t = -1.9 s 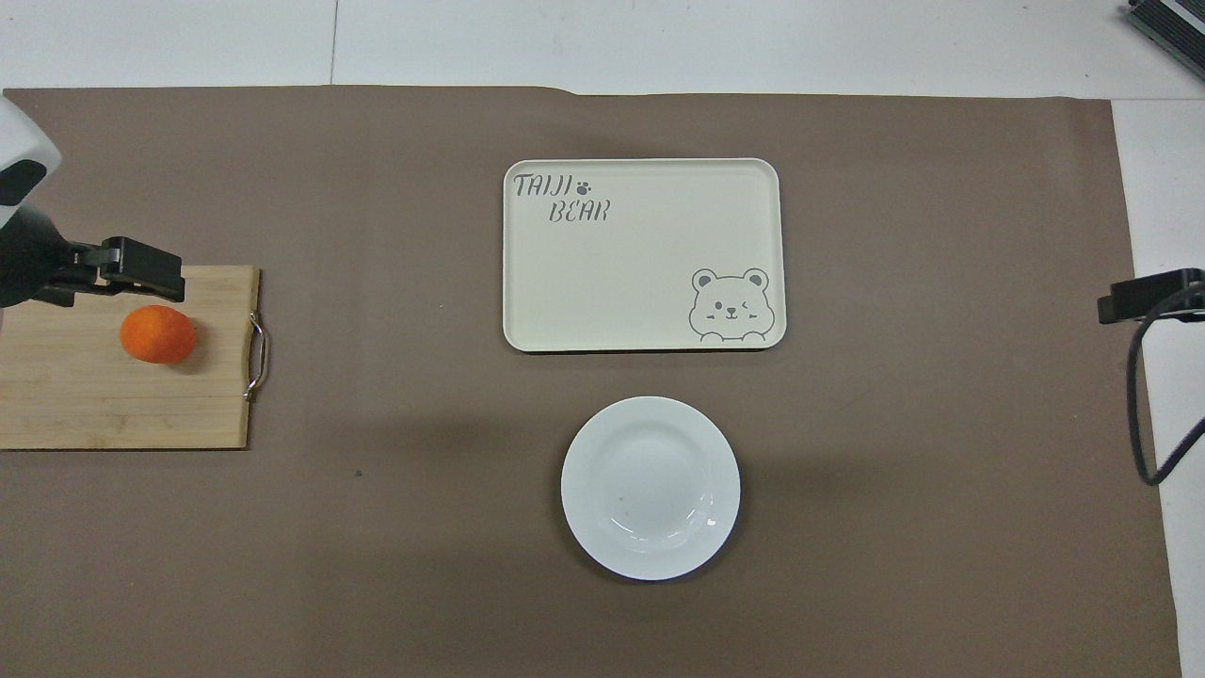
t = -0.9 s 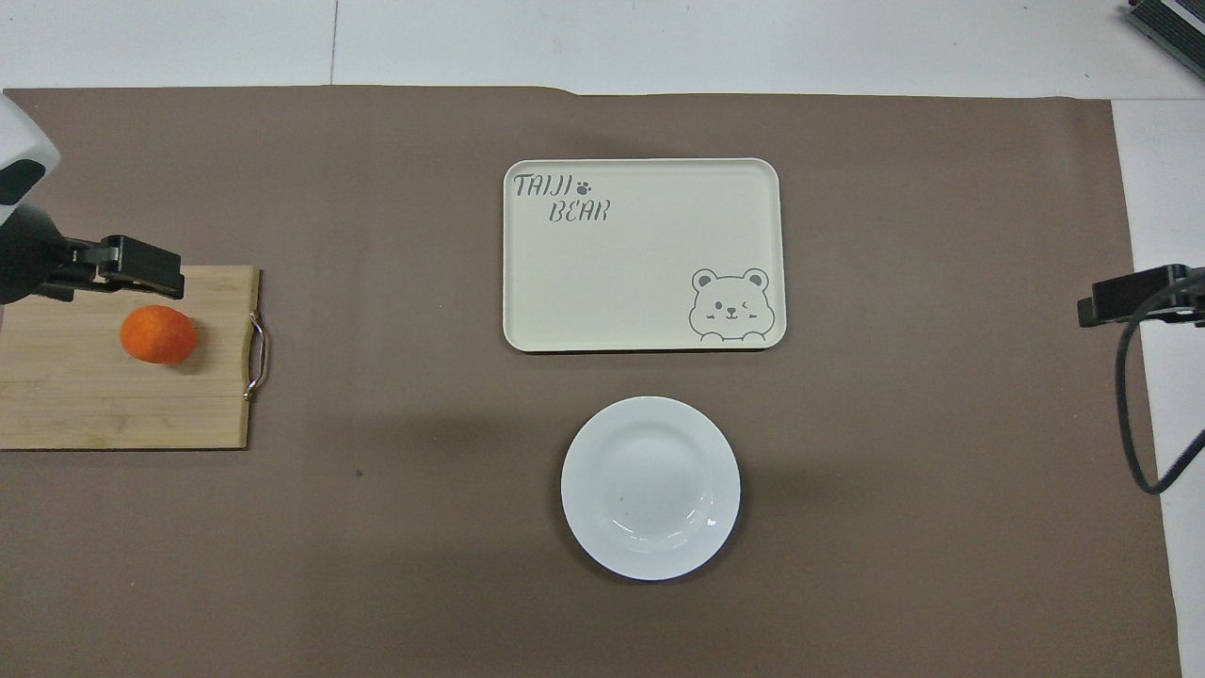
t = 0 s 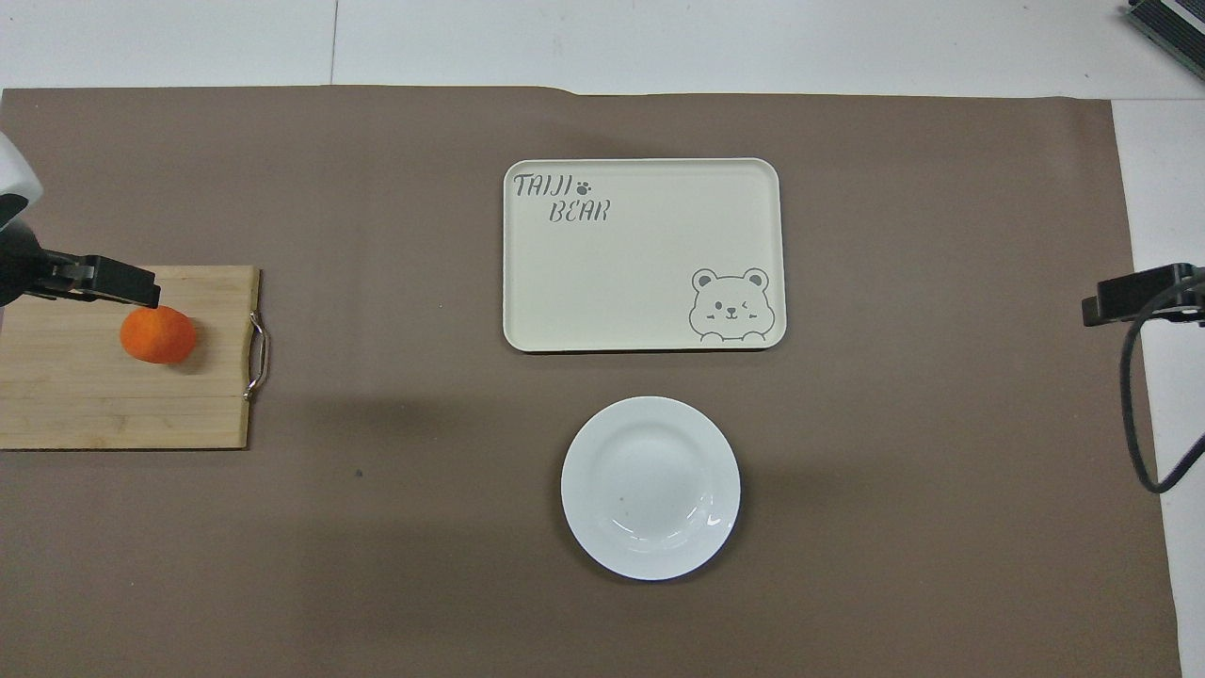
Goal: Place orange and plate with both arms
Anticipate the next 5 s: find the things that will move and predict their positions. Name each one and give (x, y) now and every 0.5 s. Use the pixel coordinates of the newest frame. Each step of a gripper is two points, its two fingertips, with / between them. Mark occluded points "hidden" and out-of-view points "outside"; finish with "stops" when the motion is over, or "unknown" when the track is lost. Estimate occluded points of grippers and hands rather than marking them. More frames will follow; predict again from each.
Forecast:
robot's left gripper: (145, 294)/(48, 287) (159, 312)/(73, 303) (165, 332)/(84, 323) (172, 331)/(97, 324) (179, 333)/(107, 327) (183, 329)/(112, 324) (189, 327)/(121, 317) (181, 337)/(112, 316) (185, 344)/(118, 323) (183, 345)/(129, 328) (159, 323)/(101, 304)

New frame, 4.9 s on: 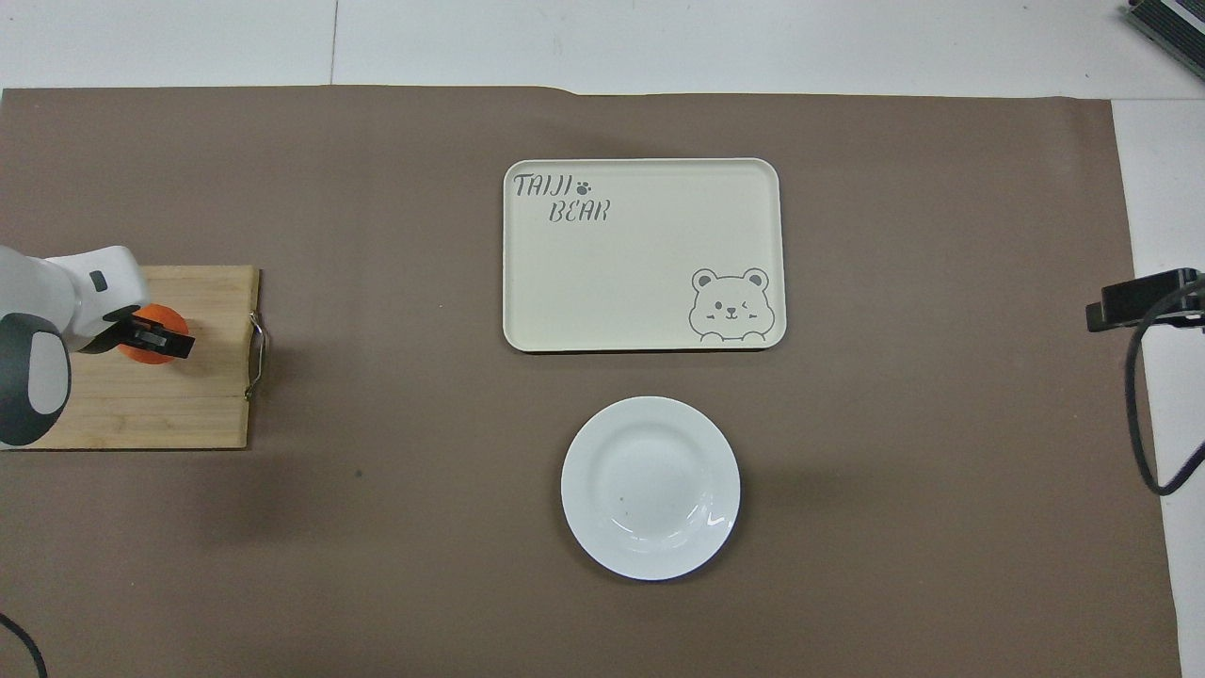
orange: (153, 333) (141, 292) (259, 291) (288, 294) hidden hidden hidden (660, 455) stops
robot's left gripper: (167, 331)/(110, 313) (172, 302)/(110, 283) (298, 298)/(238, 281) (442, 326)/(383, 311) (574, 383)/(516, 375) (631, 427)/(573, 423) (678, 456)/(611, 456) (610, 380)/(535, 394) (491, 299)/(412, 316) (360, 268)/(272, 272) (211, 276)/(116, 287)
robot's right gripper: (1198, 320)/(1092, 317) (1198, 321)/(1093, 319) (1200, 322)/(1095, 319) (1201, 321)/(1096, 318) (1203, 322)/(1098, 319) outside/(1102, 310) (1202, 323)/(1098, 319) (1199, 332)/(1096, 328) (1188, 333)/(1085, 330) (1102, 336)/(1015, 333) (902, 344)/(841, 348)

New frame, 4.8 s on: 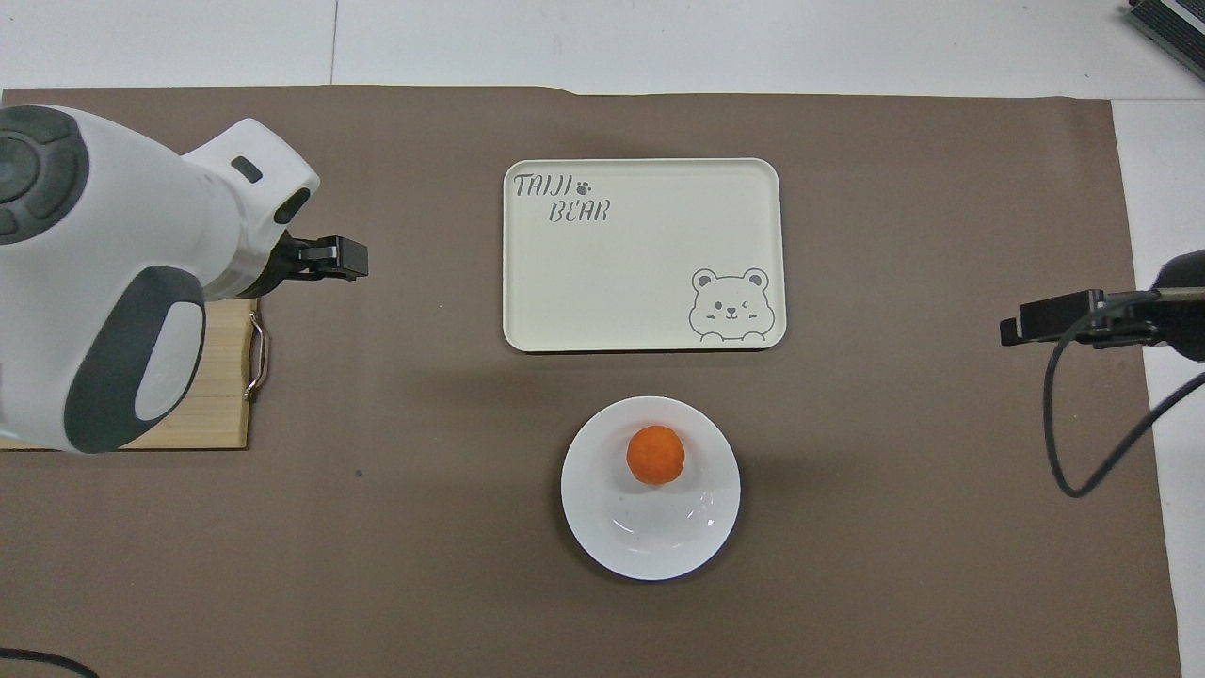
orange: (655, 454) (655, 454) (655, 454) (655, 454) (655, 454) (650, 454) (643, 447) (663, 385) (670, 277) (655, 226) (644, 230)
white plate: (650, 488) (650, 488) (650, 488) (650, 488) (649, 488) (644, 488) (640, 480) (657, 421) (659, 313) (645, 260) (636, 263)
robot's left gripper: (266, 272)/(173, 279) (160, 296)/(58, 304) (147, 308)/(41, 315) (145, 312)/(38, 318) (138, 316)/(29, 321) stops
robot's right gripper: (969, 337)/(898, 340) (809, 376)/(758, 379) (760, 426)/(713, 428) (735, 454)/(694, 455) (725, 470)/(685, 472) (704, 477)/(697, 477) (702, 455)/(699, 455) (728, 396)/(725, 396) (724, 315)/(721, 314) (705, 266)/(702, 265) (692, 268)/(690, 267)

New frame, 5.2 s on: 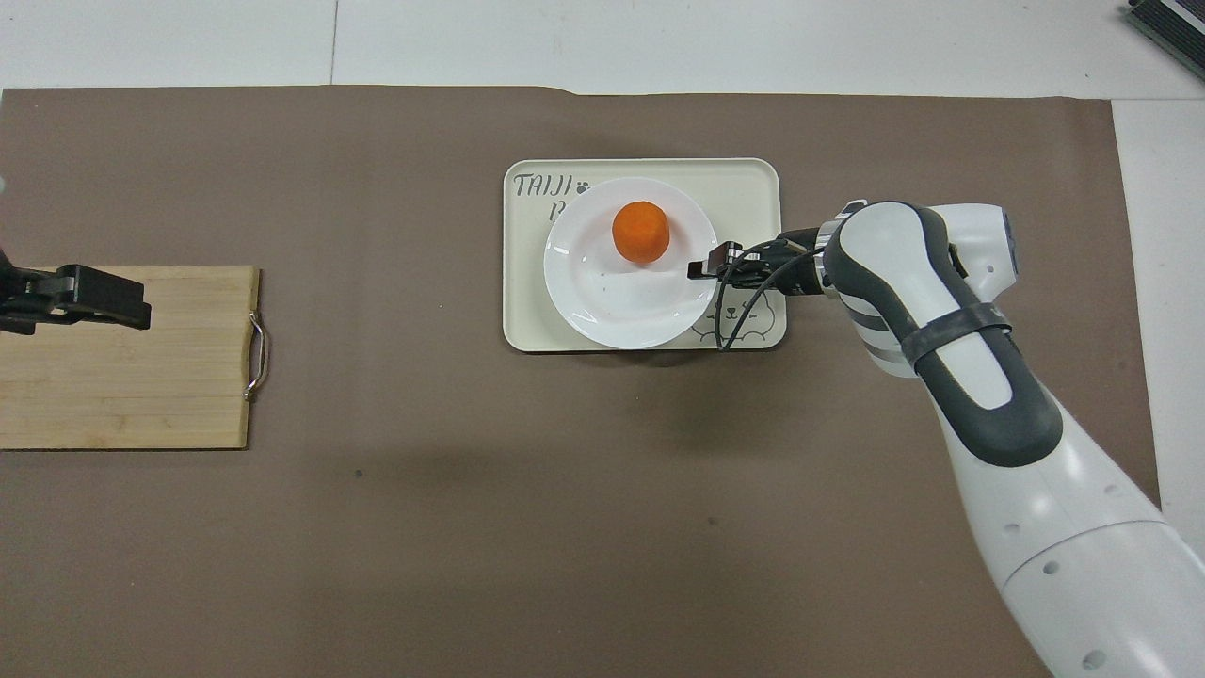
robot's right gripper: (690, 270)/(687, 269) (692, 268)/(686, 265) (733, 272)/(691, 266) (806, 241)/(747, 244) (957, 246)/(890, 238) (1037, 278)/(957, 276) (1085, 311)/(988, 323) (1109, 318)/(1007, 325) (1145, 319)/(1041, 320) (1148, 319)/(1044, 320) (1174, 322)/(1071, 318)

